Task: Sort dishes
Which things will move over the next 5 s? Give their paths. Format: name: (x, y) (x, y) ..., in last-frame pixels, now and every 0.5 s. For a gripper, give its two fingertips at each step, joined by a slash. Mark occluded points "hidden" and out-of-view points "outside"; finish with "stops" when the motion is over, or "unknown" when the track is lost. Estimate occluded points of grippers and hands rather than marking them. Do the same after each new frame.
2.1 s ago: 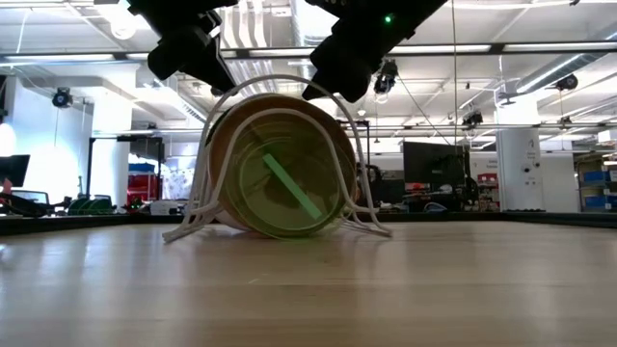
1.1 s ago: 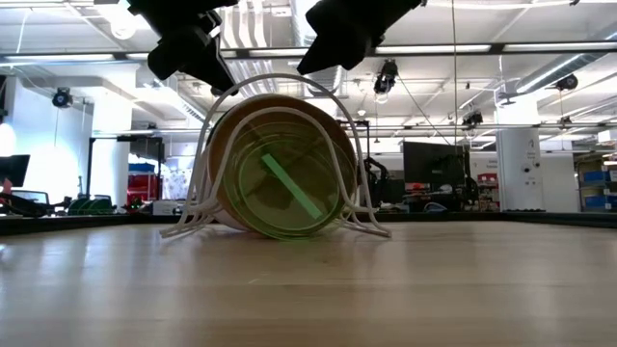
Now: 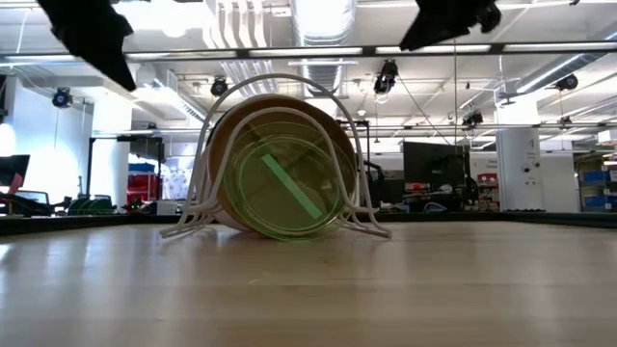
transparent green plate: (287, 181) (287, 181) (287, 181) (288, 181) (297, 181) (297, 181) (298, 181) (300, 181) (316, 182) (329, 183) (346, 205)
white wire dish rack: (277, 163) (277, 163) (277, 163) (278, 163) (291, 164) (291, 164) (291, 164) (293, 164) (309, 164) (319, 165) (315, 165)
brown divided plate: (281, 166) (281, 166) (281, 166) (283, 166) (291, 166) (292, 166) (293, 166) (295, 167) (313, 168) (324, 168) (319, 169)
pink plate: (267, 171) (267, 171) (267, 171) (268, 171) (276, 171) (279, 171) (279, 171) (281, 171) (295, 171) (303, 172) (301, 172)
dark plate: (267, 164) (267, 164) (267, 164) (268, 164) (273, 164) (275, 164) (277, 164) (280, 164) (297, 164) stops
robot's left gripper: (136, 82)/(136, 82) (156, 163)/(156, 163) (152, 206)/(152, 206) (179, 217)/(179, 217) (195, 230)/(195, 230) (199, 223)/(199, 223) (212, 219)/(212, 219) (218, 216)/(218, 216) (241, 224)/(241, 224) (250, 222)/(250, 222) (228, 210)/(228, 210)
robot's right gripper: (398, 46)/(406, 46) (422, 65)/(423, 65) (420, 72)/(420, 72) stops

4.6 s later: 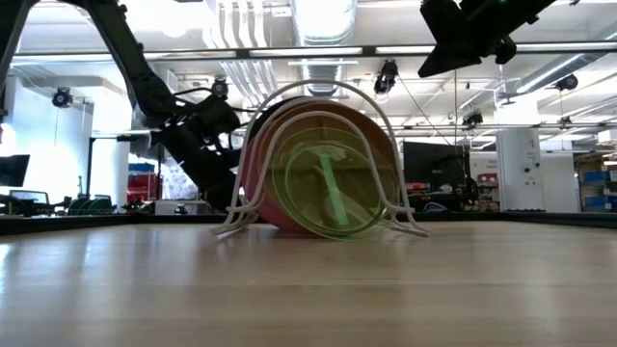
transparent green plate: (331, 183) (350, 210) (369, 237) (381, 254) (381, 254) (396, 254) (398, 162) (339, 61) (315, 63) (309, 102) (308, 128)
white wire dish rack: (320, 165) (313, 164) (307, 164) stops
brown divided plate: (326, 169) (317, 169) (309, 169) stops
dark plate: (306, 164) (300, 164) (294, 164) stops
robot's left gripper: (247, 224)/(247, 224) (225, 201)/(225, 201) (199, 189)/(199, 189) (194, 146)/(194, 146) (177, 142)/(177, 142) (171, 169)/(171, 169) (174, 168)/(174, 168) (183, 154)/(183, 154) stops
robot's right gripper: (420, 75)/(420, 75) (420, 76)/(420, 76) (419, 90)/(419, 90) (434, 140)/(435, 145) (429, 211)/(438, 224) (439, 258)/(446, 258) (421, 151)/(421, 151) outside (350, 31)/(350, 31) (339, 61)/(339, 61) (334, 90)/(334, 90)

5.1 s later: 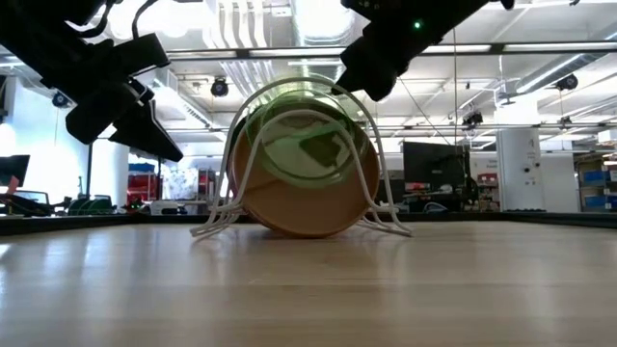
transparent green plate: (308, 132) (333, 138) (337, 141) (325, 144) (313, 170) (310, 175) stops
robot's left gripper: (181, 157)/(181, 157) (181, 157)/(181, 157) (181, 157)/(181, 157) (181, 157)/(181, 157) (181, 157)/(181, 157) (179, 124)/(179, 124) outside (196, 21)/(196, 21) (159, 46)/(159, 46) (159, 84)/(159, 84) (155, 84)/(155, 84)
robot's right gripper: (334, 92)/(334, 92) (332, 90)/(335, 87) (329, 85)/(334, 81) (323, 86)/(333, 81) (323, 91)/(335, 87) (340, 21)/(349, 24) outside outside outside (450, 8)/(449, 19) (468, 36)/(463, 47)

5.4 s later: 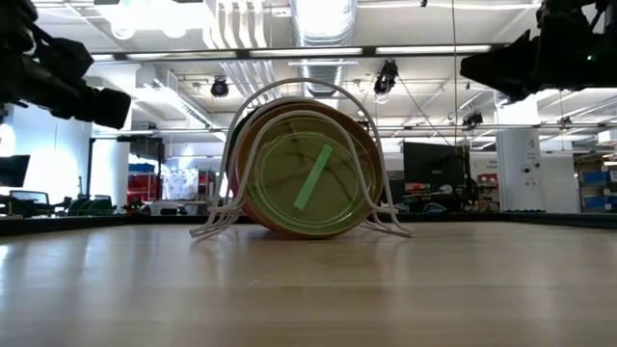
robot's left gripper: (101, 111)/(101, 111) (105, 124)/(105, 124) stops
robot's right gripper: (460, 65)/(460, 72) (465, 60)/(459, 72) (461, 70)/(458, 84) (472, 62)/(469, 72) (493, 77)/(479, 84) (511, 70)/(488, 76) stops

